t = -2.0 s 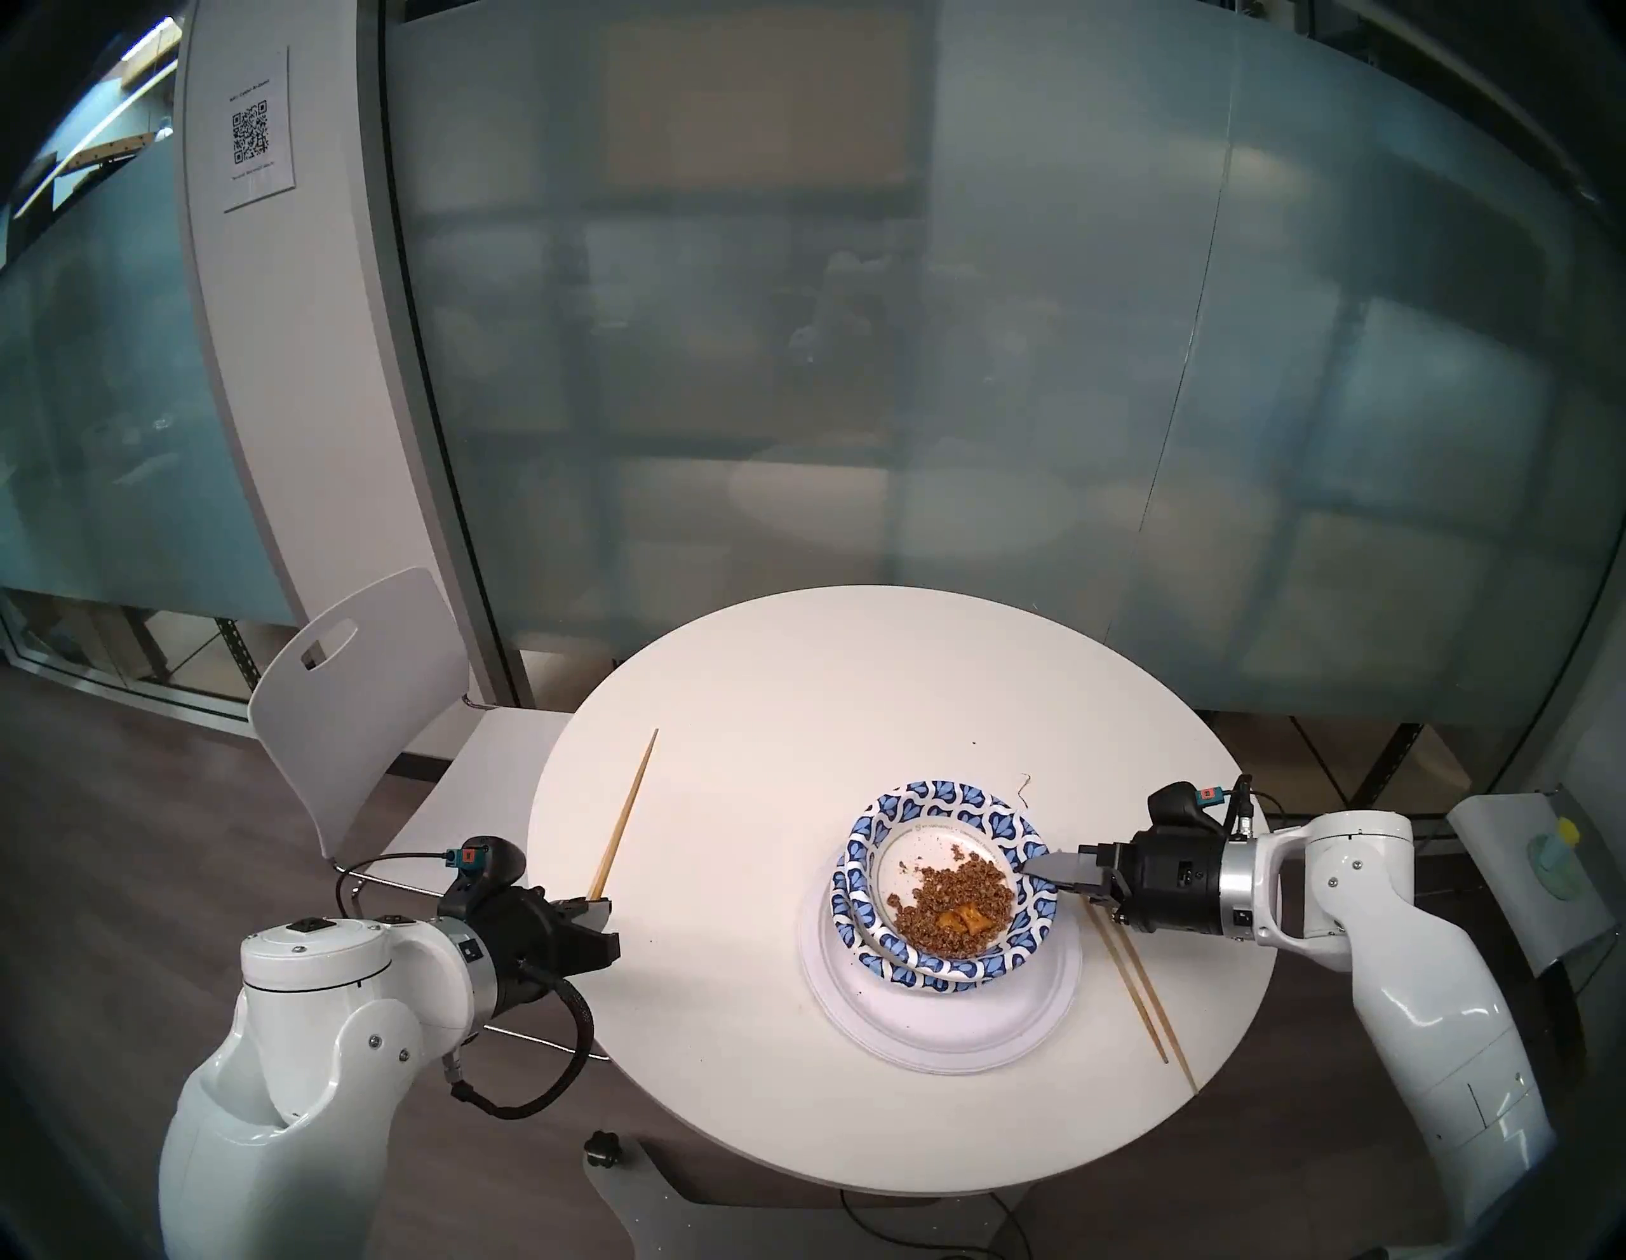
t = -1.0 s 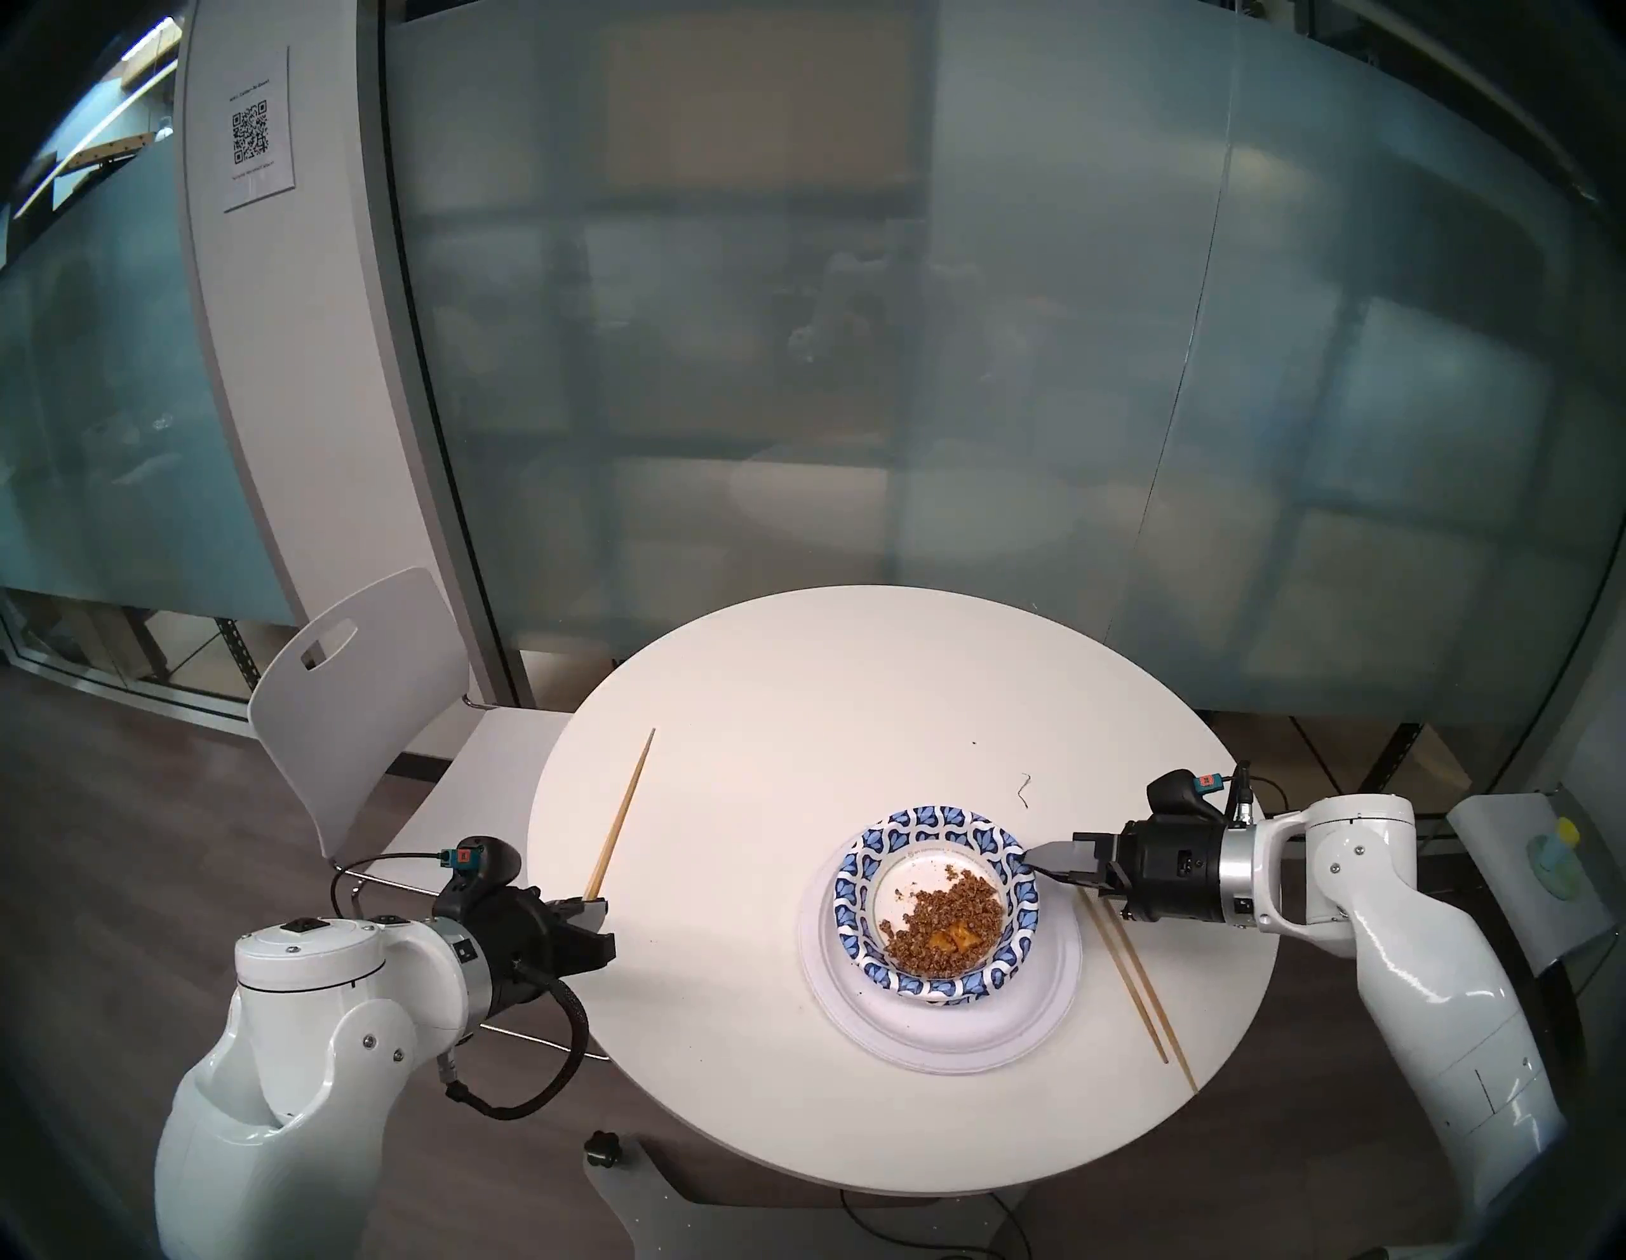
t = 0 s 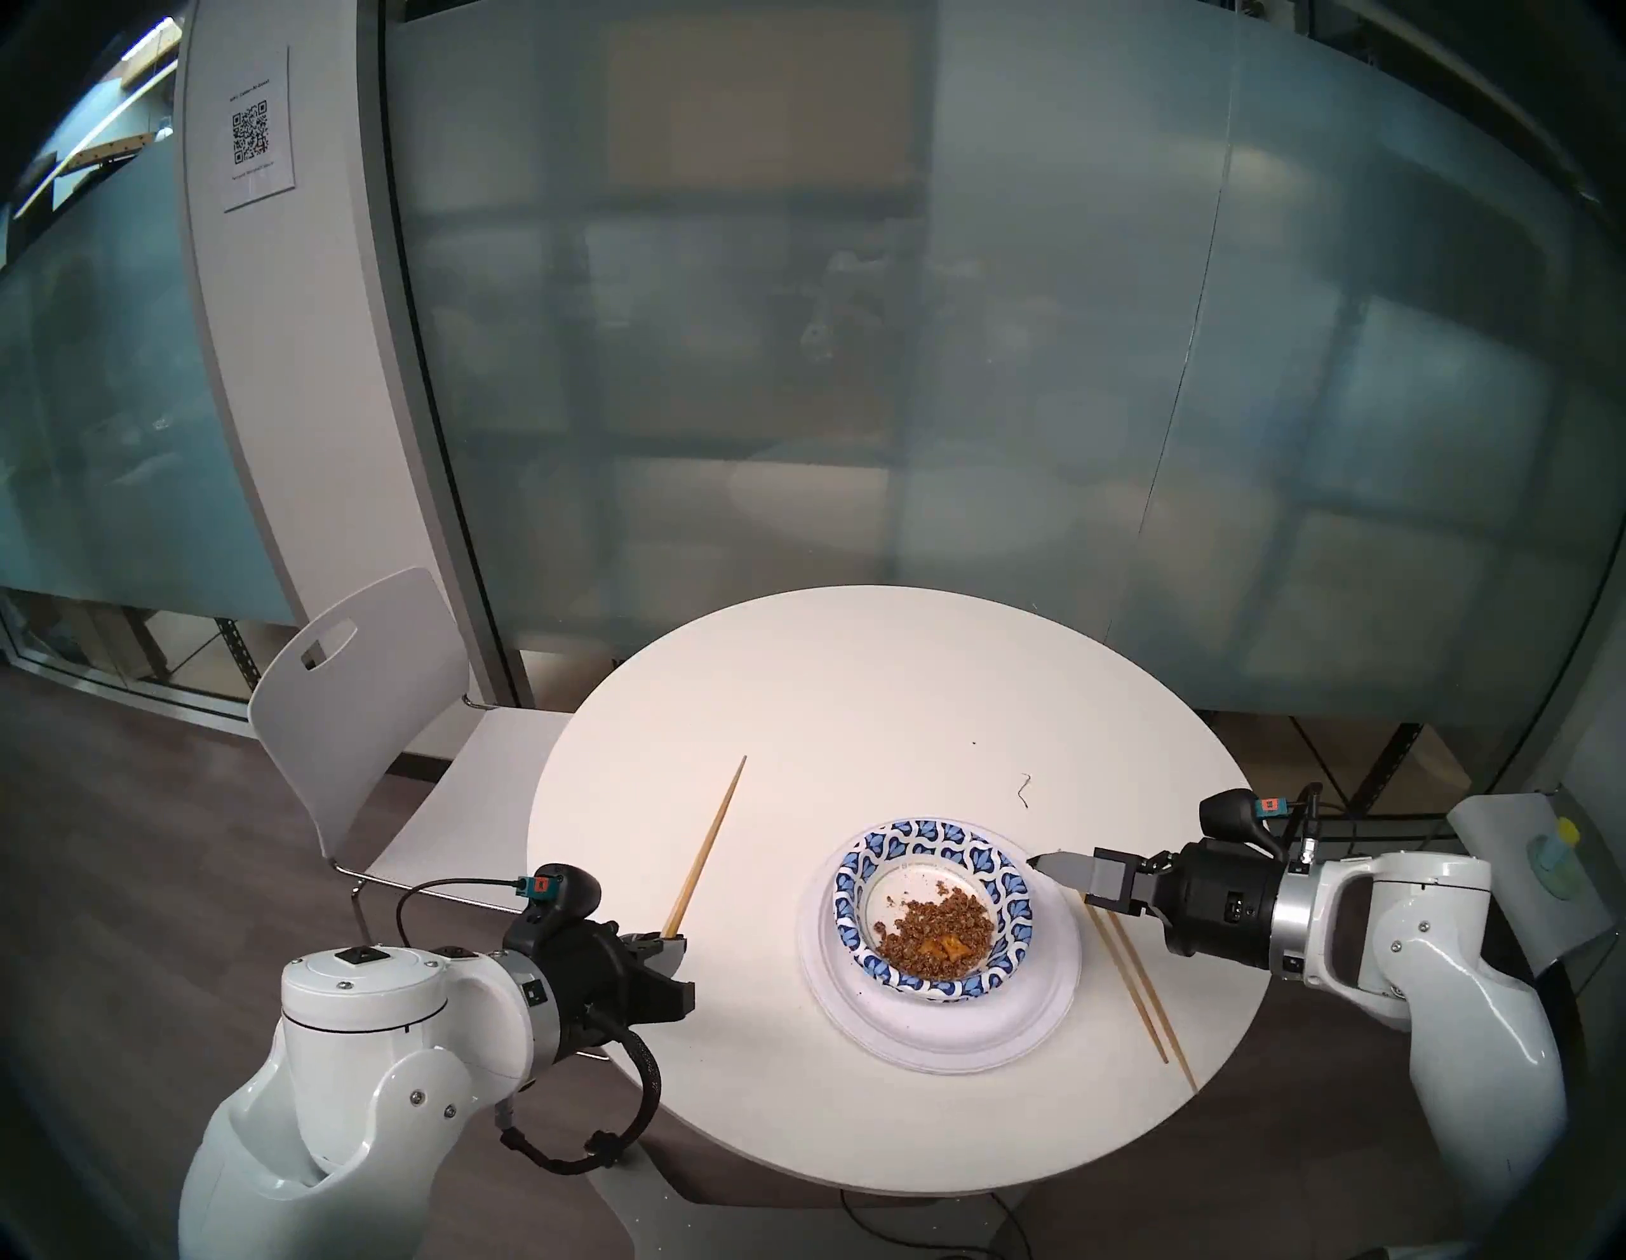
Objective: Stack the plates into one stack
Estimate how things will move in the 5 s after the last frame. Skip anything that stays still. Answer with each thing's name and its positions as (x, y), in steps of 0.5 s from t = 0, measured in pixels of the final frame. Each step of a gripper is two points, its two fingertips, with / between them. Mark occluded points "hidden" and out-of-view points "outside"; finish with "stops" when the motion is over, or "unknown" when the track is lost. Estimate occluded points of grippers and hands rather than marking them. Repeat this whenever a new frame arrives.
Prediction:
pair of wooden chopsticks: (696, 871) (762, 873) (829, 875) (896, 881) (933, 886) (957, 876) (973, 864) (981, 788) (978, 815) (958, 848) (941, 878)
robot's left gripper: (675, 935)/(684, 936) (724, 927)/(733, 929) (800, 957)/(809, 960) (875, 973)/(884, 977) (890, 959)/(899, 963) (920, 928)/(929, 933) (944, 911)/(952, 915) (947, 839)/(955, 844) (935, 860)/(943, 865) (918, 885)/(925, 891) (890, 922)/(897, 928)
robot's right gripper: (1070, 870)/(1033, 859) (1077, 894)/(1034, 883) (1086, 939)/(1039, 926) (1139, 988)/(1090, 972) (1176, 1044)/(1123, 1036) (1209, 1067)/(1153, 1070) (1241, 1086)/(1185, 1098) (1250, 1075)/(1198, 1089) (1256, 1053)/(1207, 1069) (1263, 1063)/(1216, 1080) (1259, 1067)/(1214, 1084)

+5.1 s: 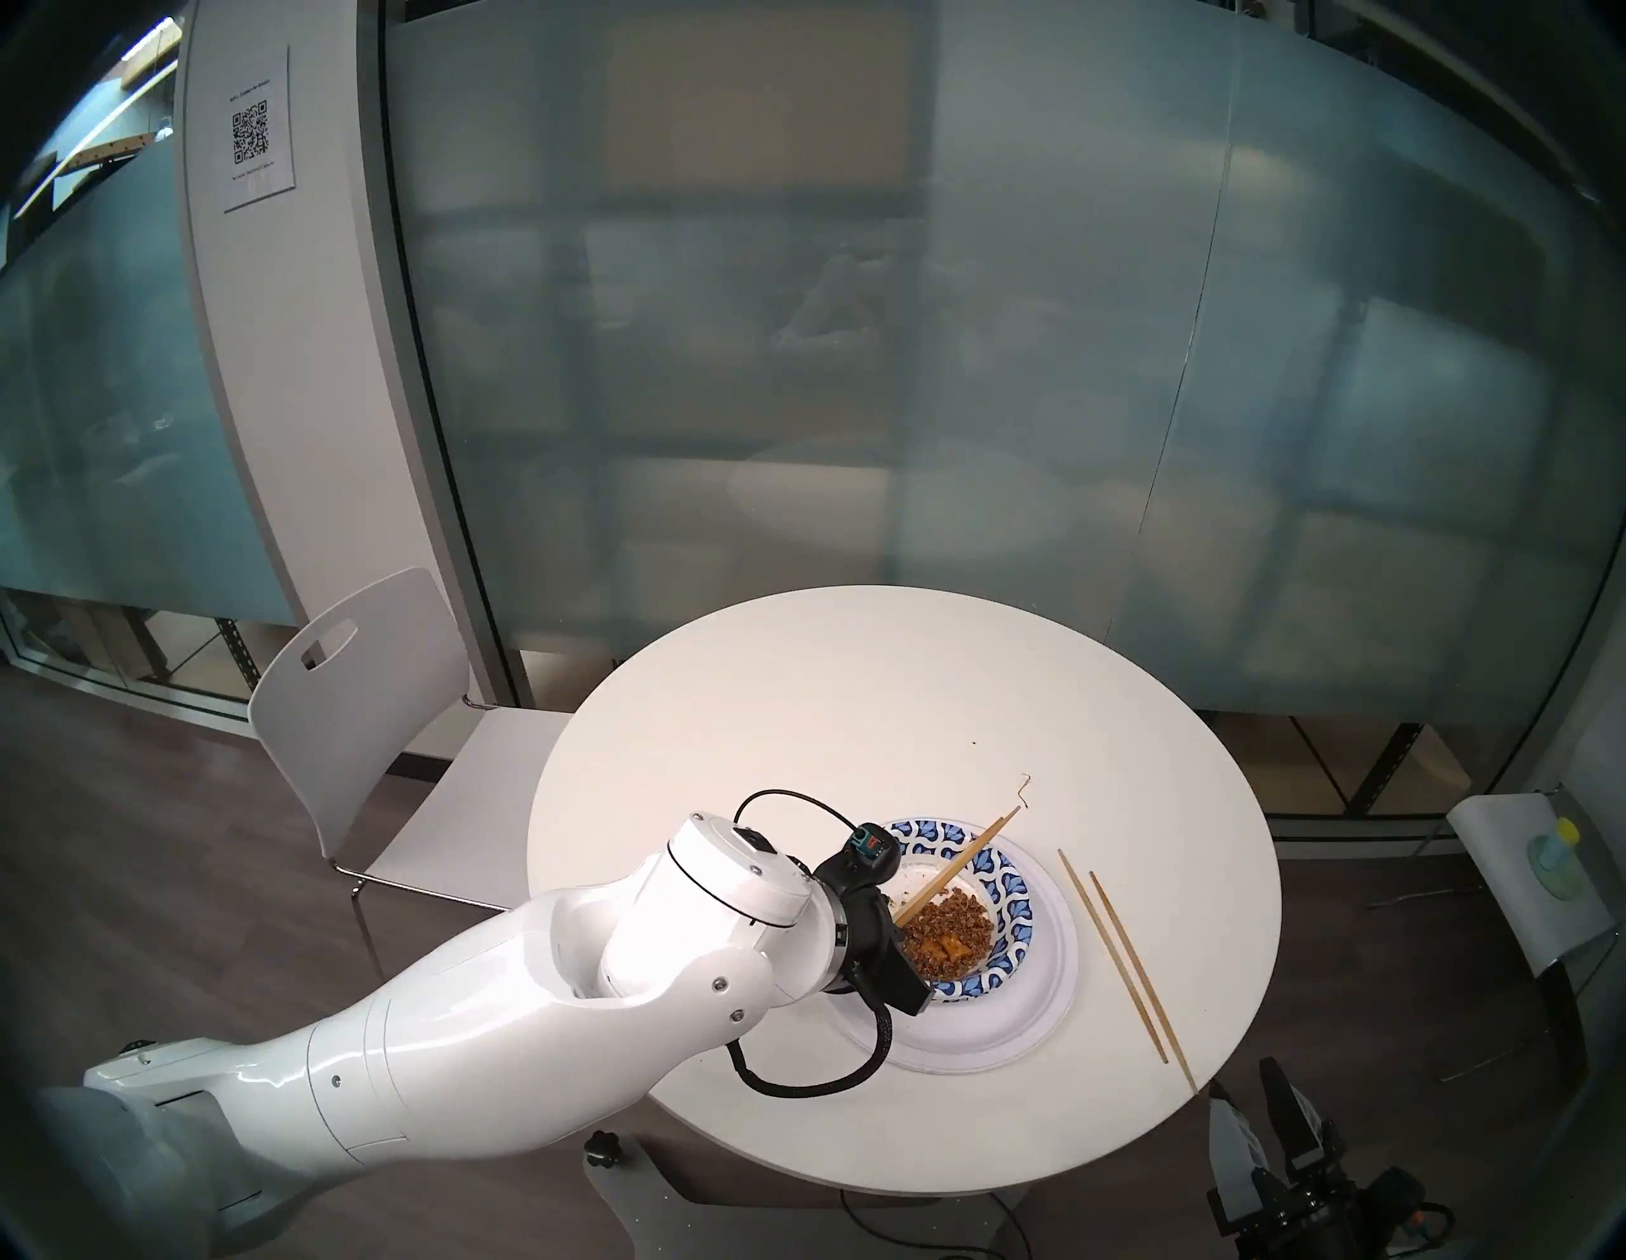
robot's left gripper: (892, 926)/(899, 931) (905, 925)/(912, 931) (907, 913)/(919, 922) (905, 916)/(921, 929) (901, 920)/(921, 937) (890, 904)/(927, 936) (890, 875)/(943, 913) (841, 802)/(910, 826) (745, 772)/(820, 774) (708, 788)/(786, 780) (669, 788)/(748, 777)
robot's right gripper: (1258, 1068)/(1213, 1086) (1259, 1078)/(1214, 1097) (1261, 1088)/(1217, 1106) (1263, 1085)/(1220, 1103) (1262, 1081)/(1220, 1099) (1261, 1084)/(1219, 1101) (1259, 1078)/(1218, 1096) (1225, 1057)/(1172, 1079) (1211, 1021)/(1153, 1042) (1190, 986)/(1133, 1002) (1151, 983)/(1094, 1001)

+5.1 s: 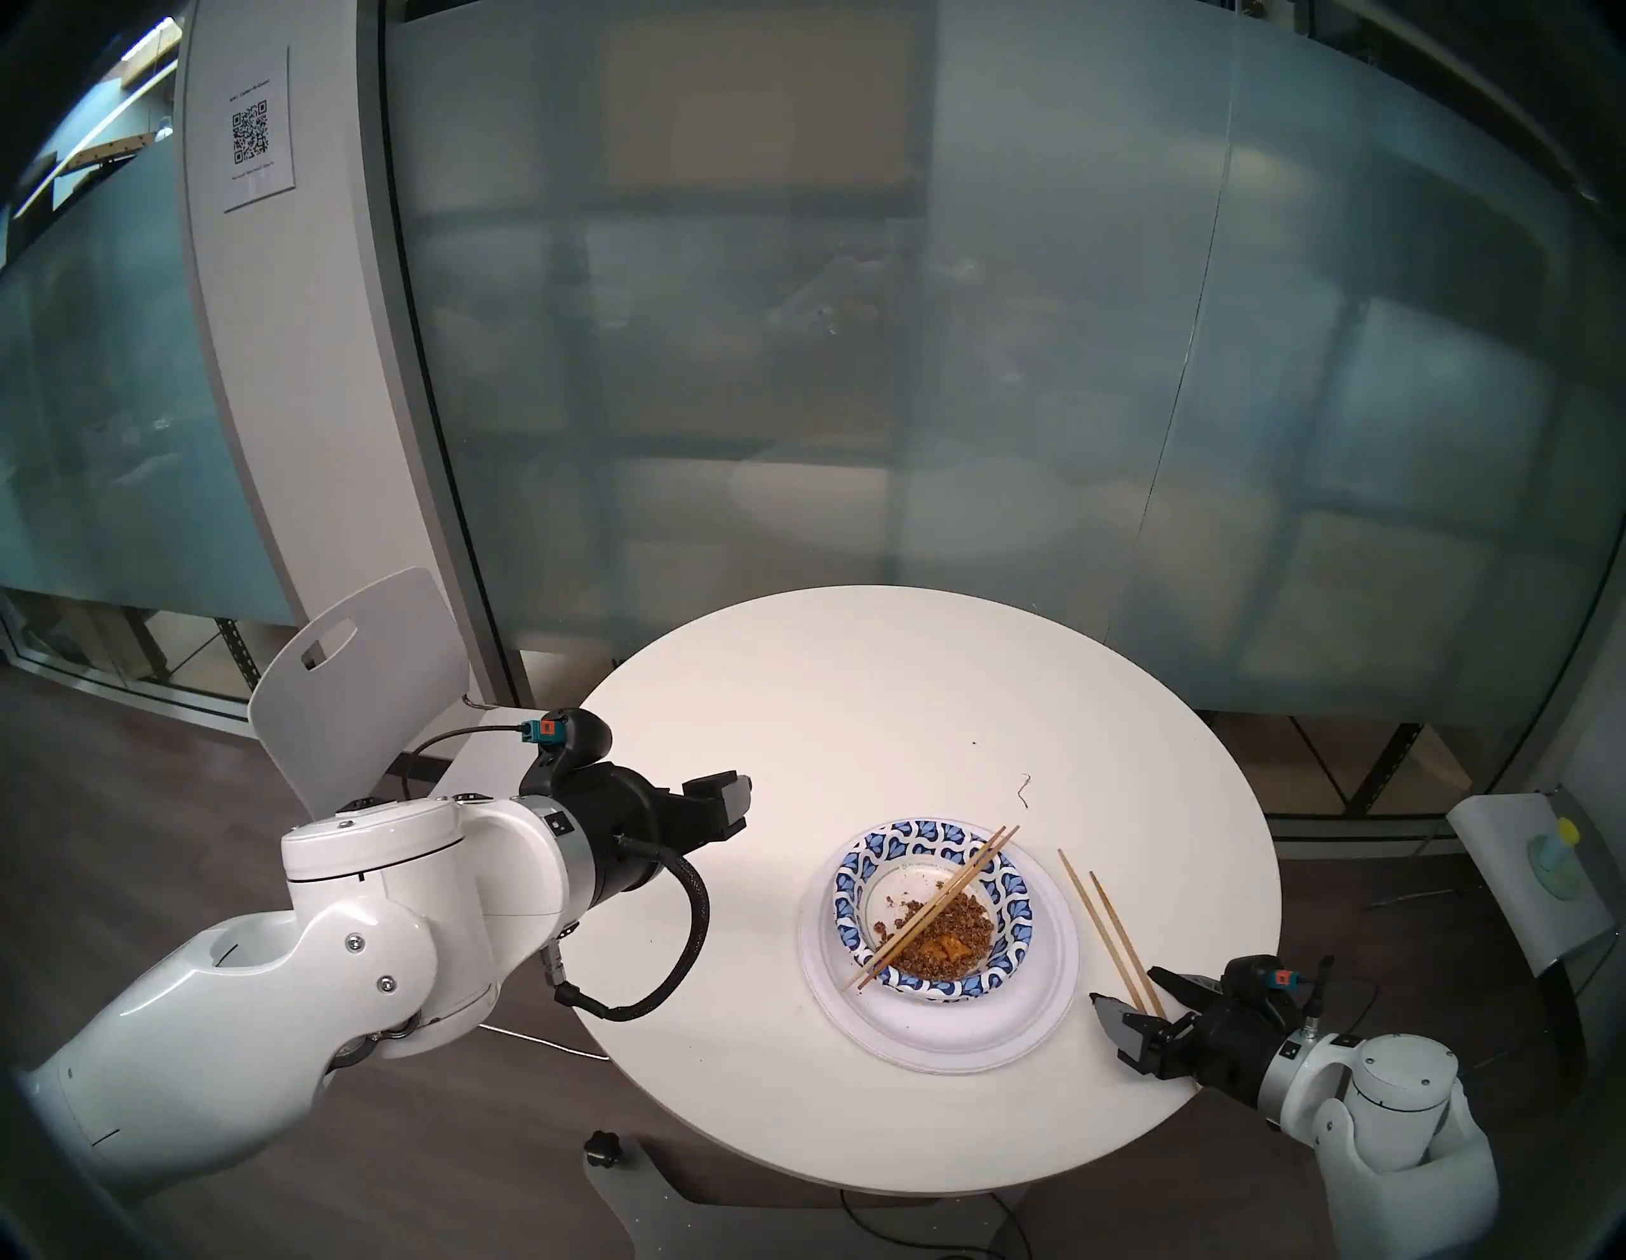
pair of wooden chopsticks: (1131, 968) (1131, 968) (1131, 968) (1131, 971) (1133, 979) (1135, 987) (1142, 977) (1154, 955) (1156, 930) (1156, 902) (1153, 904)
robot's left gripper: (667, 790)/(745, 779) (654, 790)/(731, 777) (644, 792)/(719, 778) (636, 793)/(711, 779) (632, 793)/(706, 778) (627, 788)/(701, 772) (623, 787)/(696, 770) (625, 789)/(699, 773) (635, 801)/(709, 787) (643, 806)/(718, 792) (648, 806)/(724, 794)
robot's right gripper: (1148, 975)/(1091, 994) (1166, 953)/(1107, 972) (1148, 968)/(1091, 991) (1153, 965)/(1096, 990) (1151, 969)/(1096, 995) (1133, 979)/(1109, 991) (1133, 974)/(1121, 979) (1162, 963)/(1158, 964) (1160, 939)/(1156, 940) (1163, 912)/(1160, 913) (1161, 915)/(1159, 916)

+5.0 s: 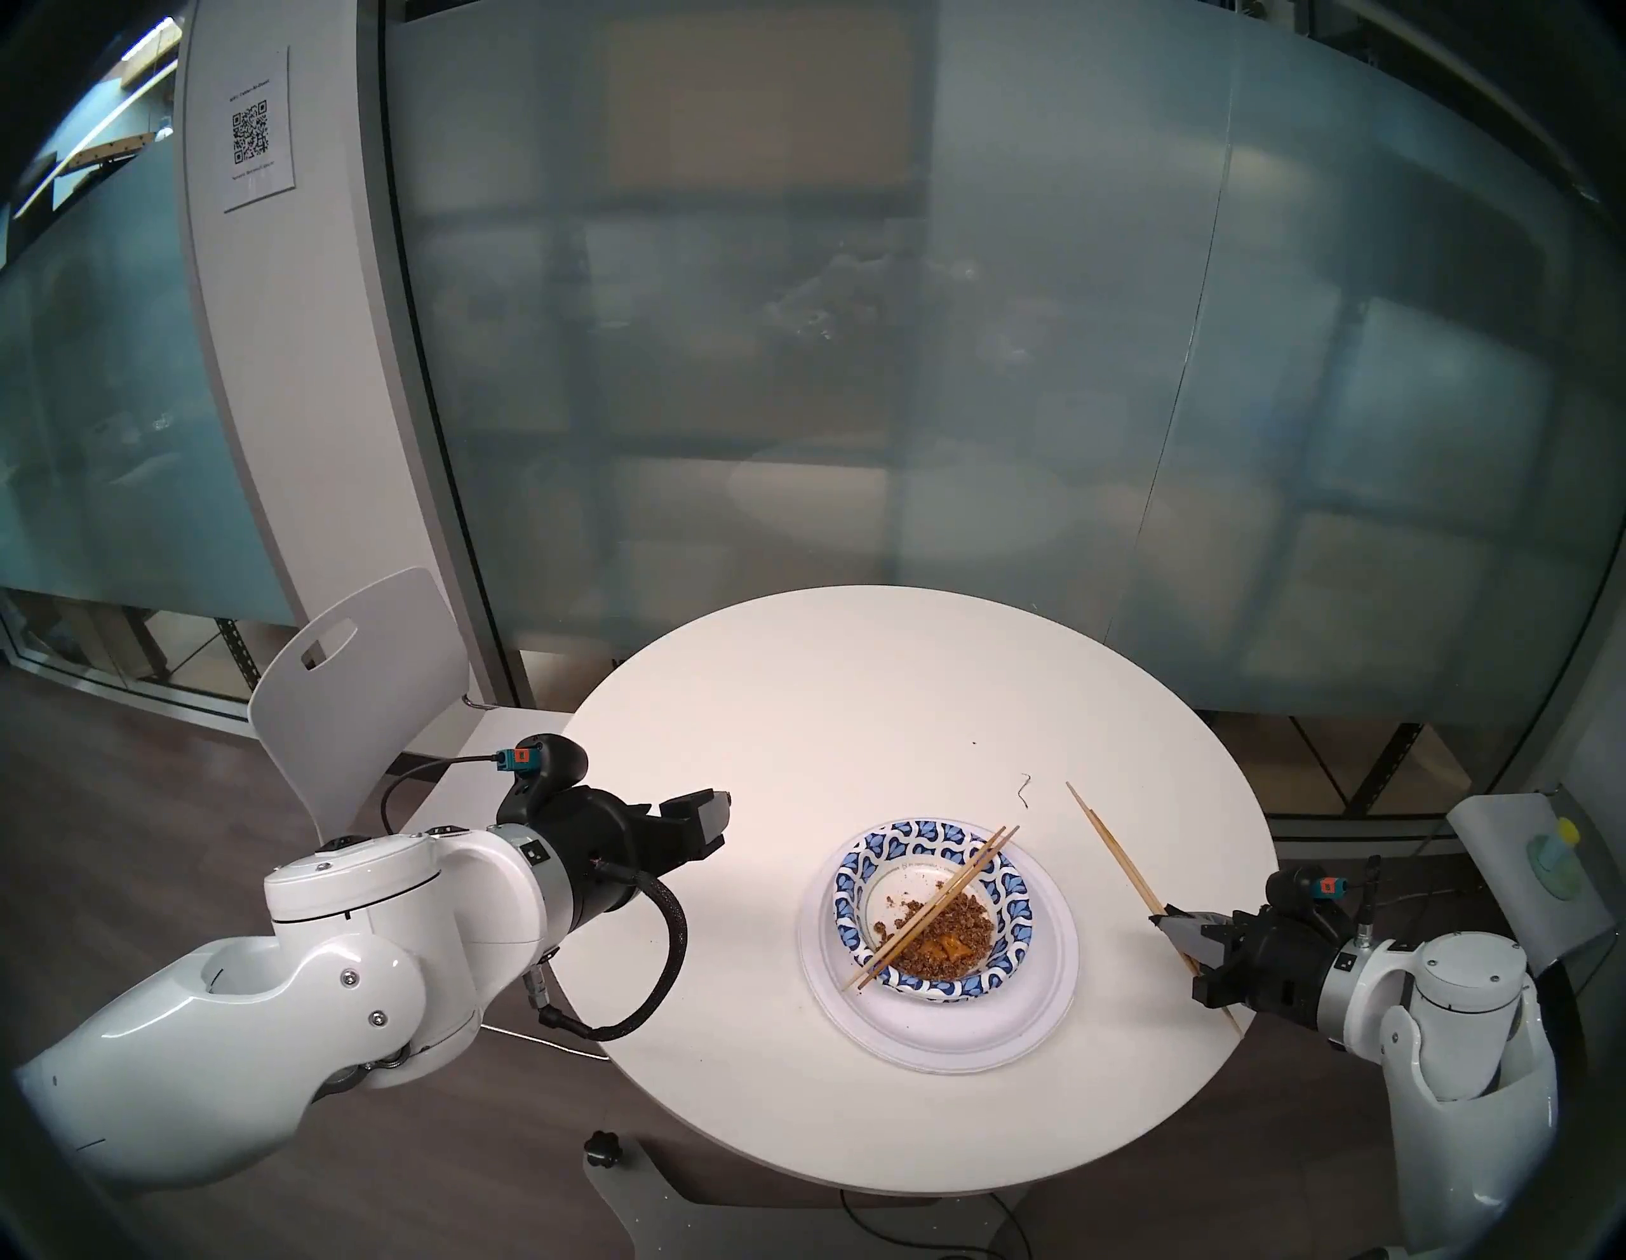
pair of wooden chopsticks: (1153, 904) (1108, 909) (1070, 892) (1048, 882) (1034, 879) (996, 854) (983, 889) stops
robot's right gripper: (1161, 915)/(1159, 916) (1113, 917)/(1111, 918) (1075, 900)/(1073, 901) (1056, 889)/(1054, 890) (1043, 889)/(1041, 890) (1011, 873)/(1009, 874) (994, 900)/(992, 901) (993, 911)/(991, 912) (998, 890)/(996, 891) (991, 897)/(989, 898) (987, 900)/(985, 901)

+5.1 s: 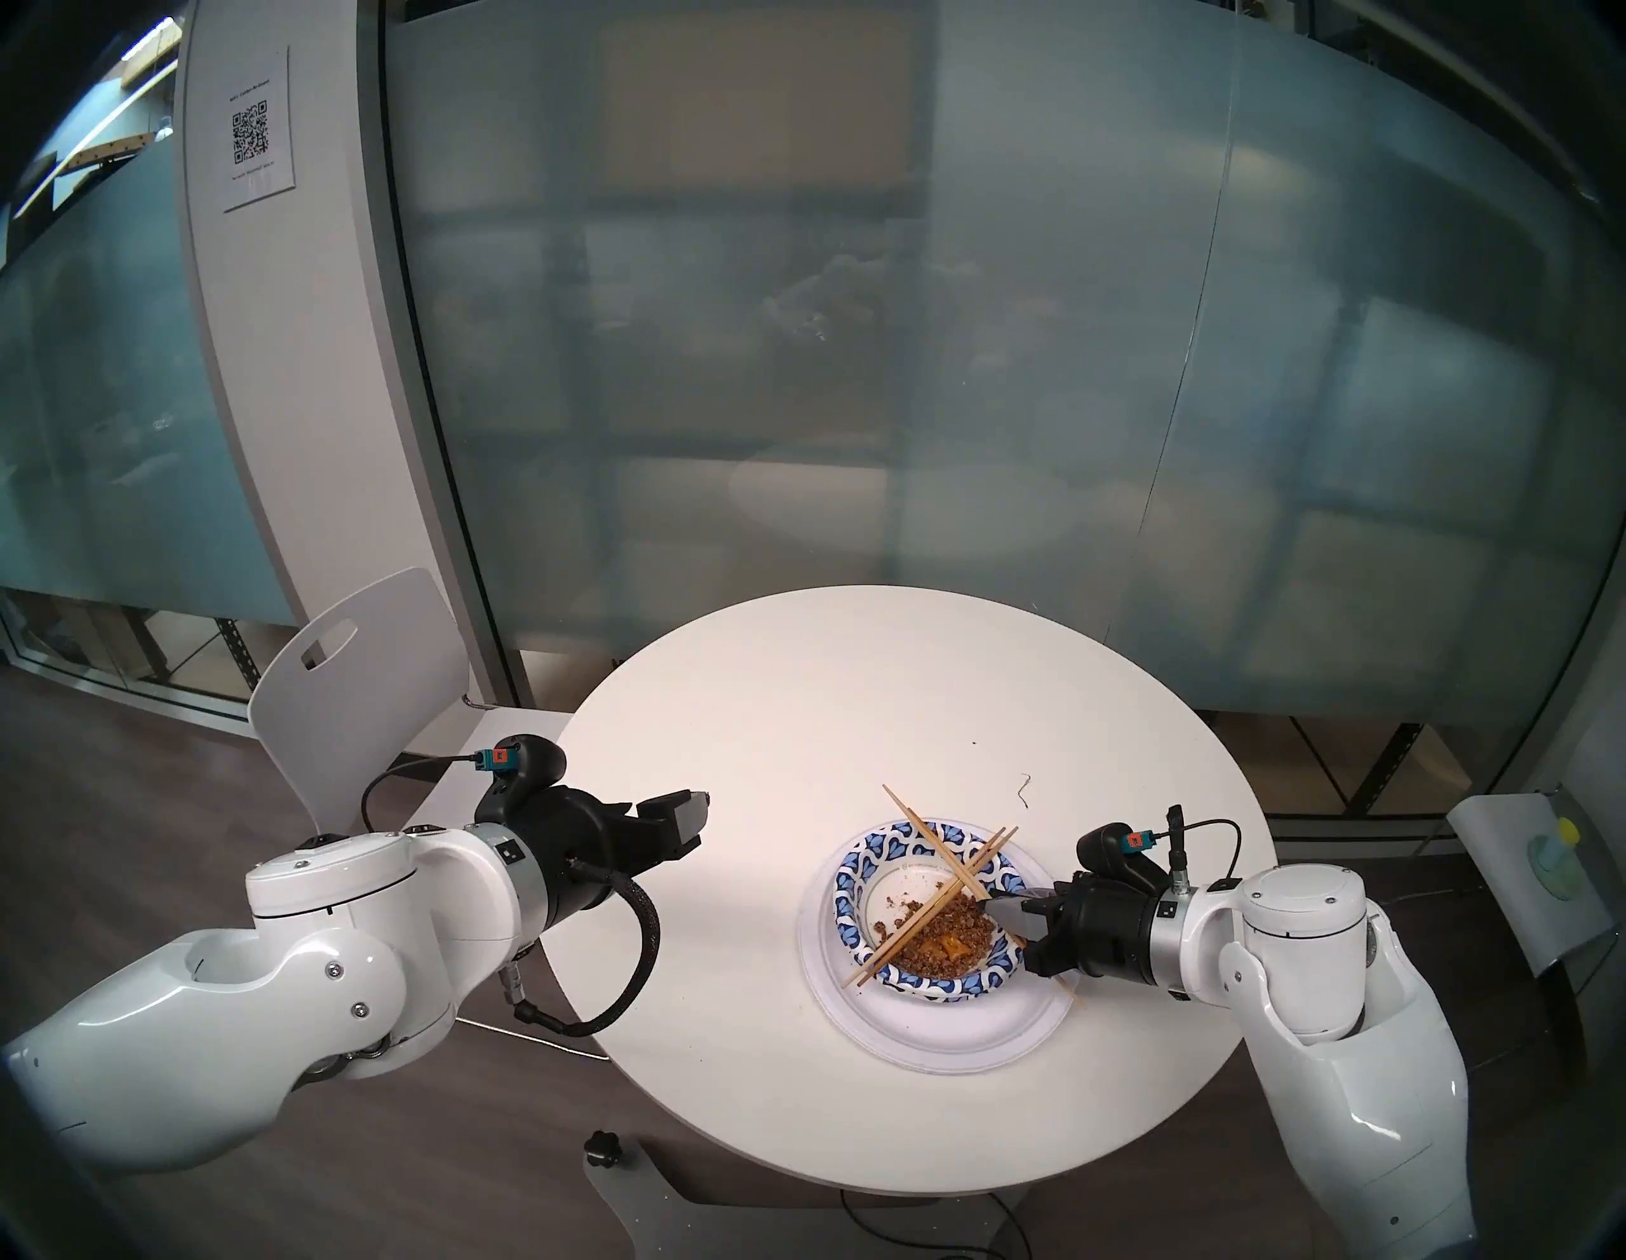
robot's left gripper: (629, 804)/(703, 793) (628, 804)/(703, 793) (626, 802)/(700, 792) (625, 802)/(699, 791) (625, 801)/(700, 791) (626, 794)/(700, 781) (624, 785)/(699, 768) stops
robot's right gripper: (987, 900)/(985, 901) (994, 891)/(983, 897) (988, 893)/(973, 901) (983, 897)/(968, 906) (993, 886)/(965, 902) (1053, 825)/(1016, 844) (1122, 825)/(1071, 845) (1148, 843)/(1083, 867) stops

